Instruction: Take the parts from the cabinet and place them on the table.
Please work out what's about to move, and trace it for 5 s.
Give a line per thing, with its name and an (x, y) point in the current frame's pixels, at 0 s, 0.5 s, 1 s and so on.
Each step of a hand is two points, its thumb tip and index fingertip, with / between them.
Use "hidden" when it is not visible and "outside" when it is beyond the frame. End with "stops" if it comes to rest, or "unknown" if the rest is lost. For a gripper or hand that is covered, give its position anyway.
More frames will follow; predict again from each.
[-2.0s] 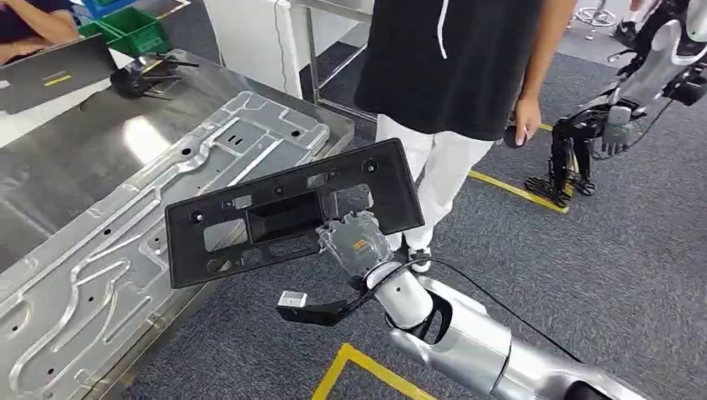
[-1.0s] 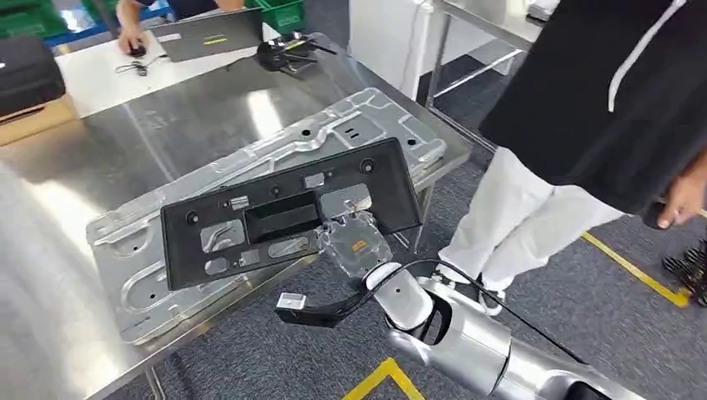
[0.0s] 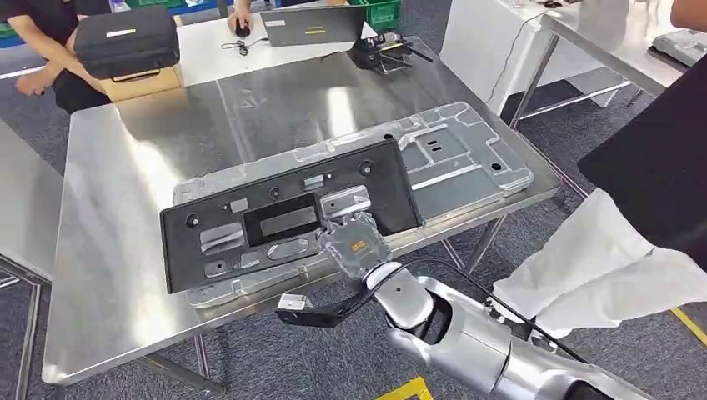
black plastic license plate holder: (291, 215) (297, 213) (292, 215) (291, 215) (291, 215) (285, 218) (287, 217) (288, 217) (296, 215) (305, 214) (308, 210)

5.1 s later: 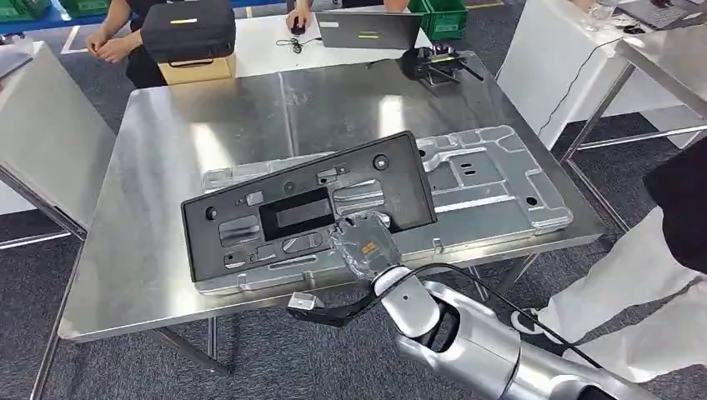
black plastic license plate holder: (308, 209) (309, 210) (308, 208) (311, 207) (312, 210) (313, 212) (311, 216) (315, 223) (339, 224) (340, 219) (352, 201)
five-fingered robot hand: (338, 244)/(334, 228) (339, 245)/(335, 229) (338, 244)/(334, 227) (340, 243)/(336, 227) (340, 246)/(336, 229) (342, 248)/(337, 230) (340, 255)/(335, 227) (336, 275)/(331, 220) (330, 296)/(330, 221) (323, 291)/(330, 218) (324, 291)/(328, 216)

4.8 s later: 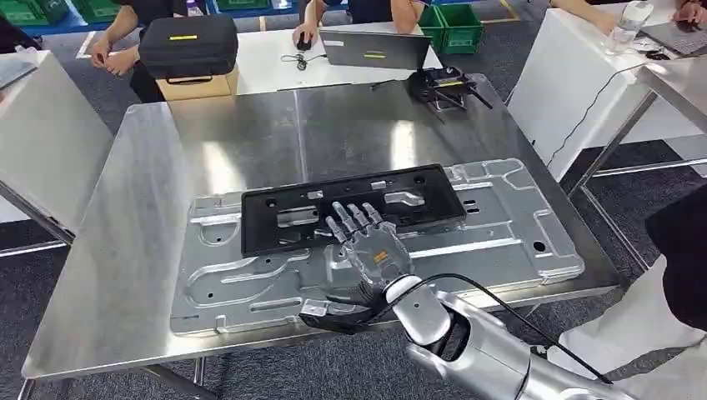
black plastic license plate holder: (351, 209) (353, 189) (351, 161) (358, 137) (351, 121) (359, 120) (369, 121) (395, 124) (448, 134) (496, 146) (539, 164)
five-fingered robot hand: (325, 293)/(328, 218) (324, 290)/(328, 214) (321, 285)/(332, 215) (332, 302)/(340, 237) (352, 337)/(348, 284) outside outside outside outside outside outside

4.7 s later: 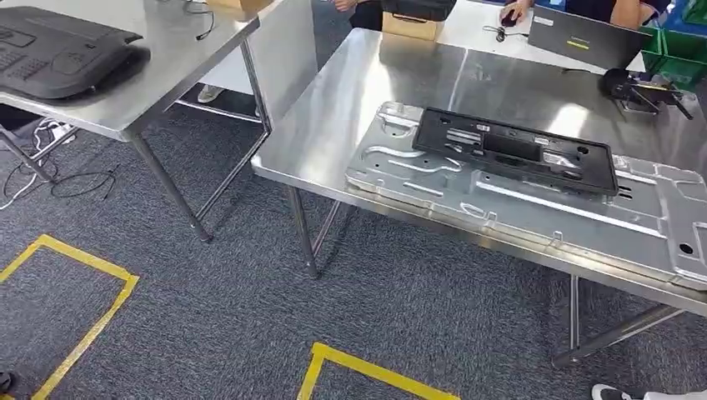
black plastic license plate holder: (515, 151) (556, 172) (596, 192) (627, 208) (665, 230) (690, 256) hidden hidden hidden hidden hidden

